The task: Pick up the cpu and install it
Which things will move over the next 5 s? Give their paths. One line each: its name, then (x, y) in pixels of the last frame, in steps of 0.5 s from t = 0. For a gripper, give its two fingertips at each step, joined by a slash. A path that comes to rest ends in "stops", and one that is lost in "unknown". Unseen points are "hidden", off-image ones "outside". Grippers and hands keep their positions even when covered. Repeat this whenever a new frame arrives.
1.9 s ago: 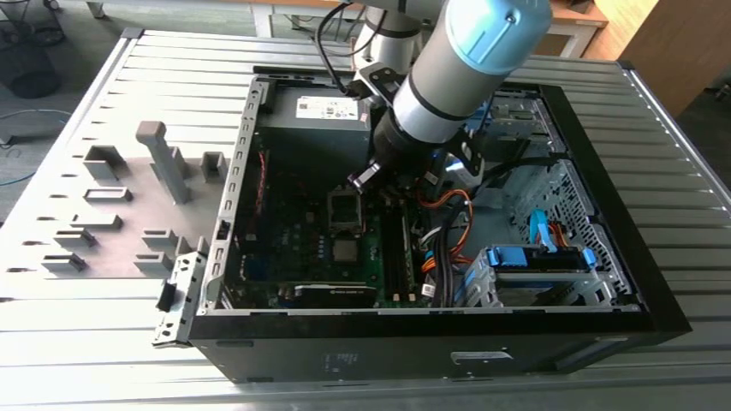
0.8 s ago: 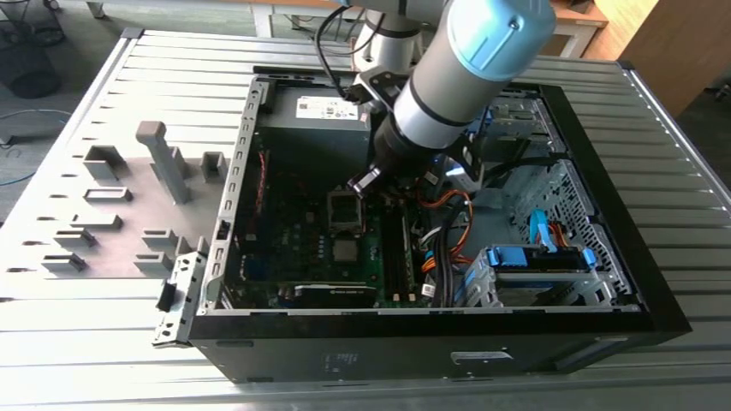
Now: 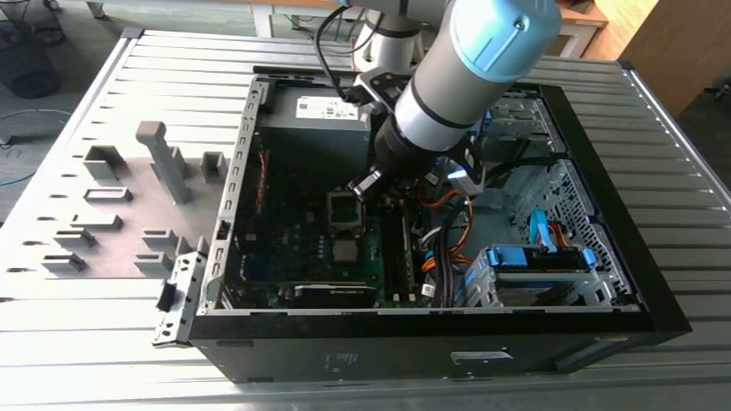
metal CPU socket load plate: (345, 212) (345, 213) (345, 214) (345, 215) (345, 218) (345, 221) (345, 226) (345, 240) (345, 251) stops
gripper: (372, 203)/(371, 204) (372, 203)/(372, 204) (372, 205)/(372, 205) (373, 208)/(372, 208) (373, 212)/(373, 212) (374, 217)/(373, 217) (374, 221)/(374, 221) (374, 224)/(374, 225) (374, 228)/(374, 228) stops

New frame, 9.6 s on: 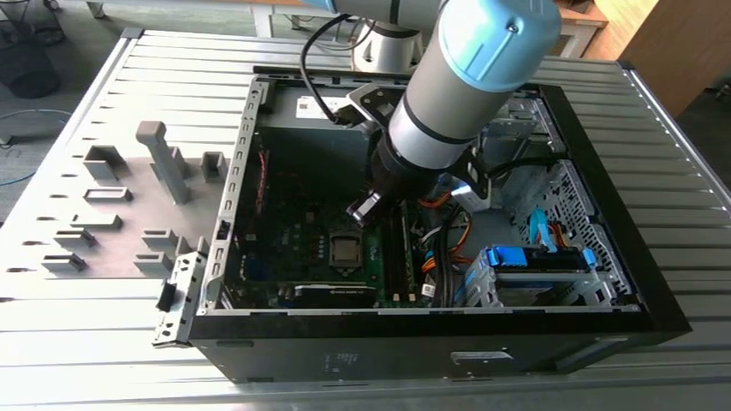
gripper: (374, 225)/(374, 226) (373, 227)/(372, 228) (370, 230)/(370, 230) (367, 232)/(366, 233) (363, 235)/(363, 235) (360, 240)/(360, 241) (360, 242)/(360, 242) (360, 242)/(360, 243) (360, 242)/(360, 243) (363, 242)/(363, 242) (375, 241)/(374, 241)

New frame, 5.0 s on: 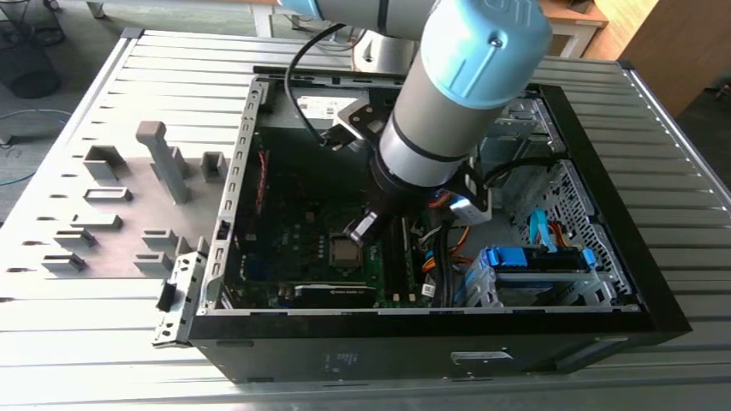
gripper: (375, 241)/(374, 241) (383, 237)/(382, 237) (386, 234)/(386, 235) (388, 230)/(388, 230) (389, 224)/(389, 224) (389, 221)/(389, 222) (389, 216)/(388, 216) (389, 211)/(389, 211) (393, 208)/(393, 208) (393, 201)/(393, 201) (392, 198)/(392, 199)

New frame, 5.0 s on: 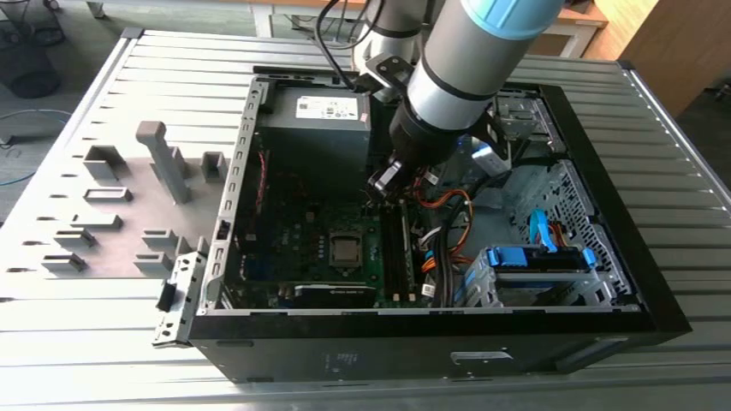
gripper: (392, 198)/(392, 199) (391, 199)/(391, 199) (387, 200)/(387, 200) (383, 199)/(383, 200) (381, 199)/(380, 199) (379, 200)/(379, 200) (378, 201)/(377, 202) (377, 203)/(377, 203) stops

